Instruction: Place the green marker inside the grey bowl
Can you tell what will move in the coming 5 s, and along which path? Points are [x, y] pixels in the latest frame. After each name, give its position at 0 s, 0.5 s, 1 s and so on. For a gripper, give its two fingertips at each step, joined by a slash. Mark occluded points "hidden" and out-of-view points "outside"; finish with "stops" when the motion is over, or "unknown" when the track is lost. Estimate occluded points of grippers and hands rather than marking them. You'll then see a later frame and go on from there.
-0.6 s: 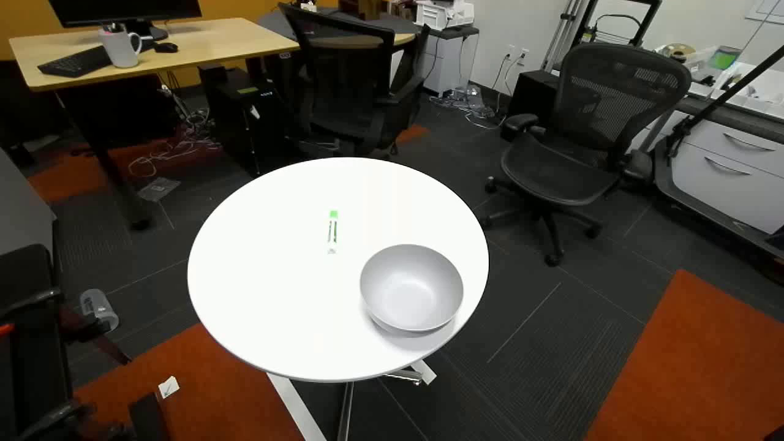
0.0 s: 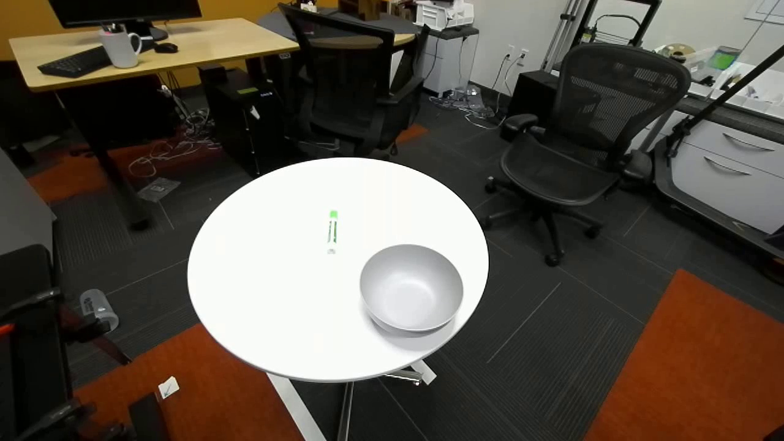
gripper: outside [108, 62]/[50, 45] [235, 125]/[180, 121] [288, 155]/[240, 153] [310, 176]/[262, 170] [301, 190]/[251, 180] [303, 193]/[253, 184] [332, 209]/[284, 211] [352, 217]/[309, 224] [358, 222]/[318, 229] [357, 228]/[332, 233]

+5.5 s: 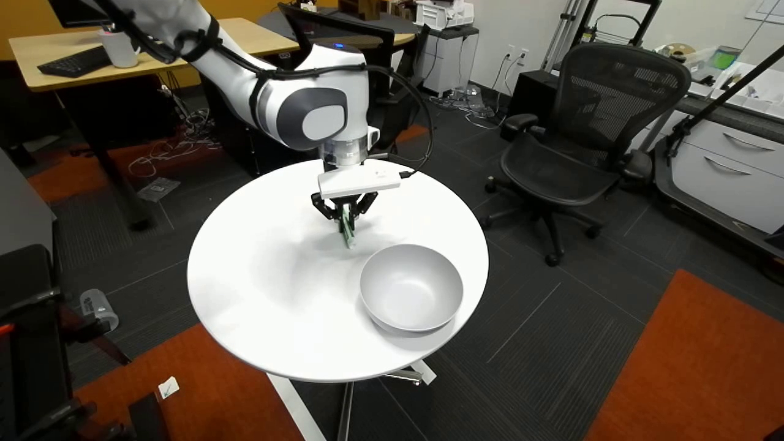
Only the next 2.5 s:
green marker: [347, 227] [362, 194] [394, 200] [398, 234] [401, 268] [403, 295]
gripper: [351, 227]/[343, 229] [368, 192]/[359, 193] [402, 194]/[392, 194] [415, 224]/[405, 221] [427, 231]/[401, 223] [440, 232]/[390, 215]

